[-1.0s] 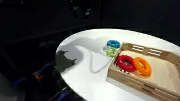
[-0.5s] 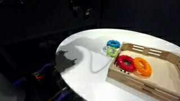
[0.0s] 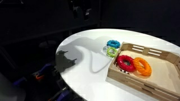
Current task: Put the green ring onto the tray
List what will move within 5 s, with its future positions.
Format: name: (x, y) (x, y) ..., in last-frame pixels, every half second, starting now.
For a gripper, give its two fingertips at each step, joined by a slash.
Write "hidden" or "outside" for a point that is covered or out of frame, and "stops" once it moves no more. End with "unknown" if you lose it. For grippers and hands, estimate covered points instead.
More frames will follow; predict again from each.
green ring: (112, 52) (112, 52) (112, 52) (112, 52) (112, 52) (112, 52) (112, 52) (112, 52) (112, 52) (112, 51) (115, 48)
clear plastic ring: (108, 50) (108, 50) (108, 50) (108, 50) (108, 50) (108, 50) (108, 50) (108, 50) (108, 50) (110, 50) (113, 50)
gripper: (86, 20)/(76, 19) (89, 19)/(79, 18) (99, 23)/(88, 21) (103, 36)/(93, 33) (105, 40)/(95, 36) (104, 43)/(95, 39) (109, 48)/(99, 43) (113, 50)/(103, 45) (114, 50)/(104, 45) (114, 50)/(106, 46) (112, 48)/(110, 47)

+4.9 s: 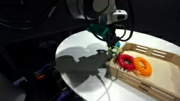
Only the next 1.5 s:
green ring: (114, 50) (119, 44) (127, 42) (130, 52)
gripper: (112, 48)/(109, 47) (114, 45)/(112, 44) (126, 40)/(123, 39) (136, 43)/(127, 41)

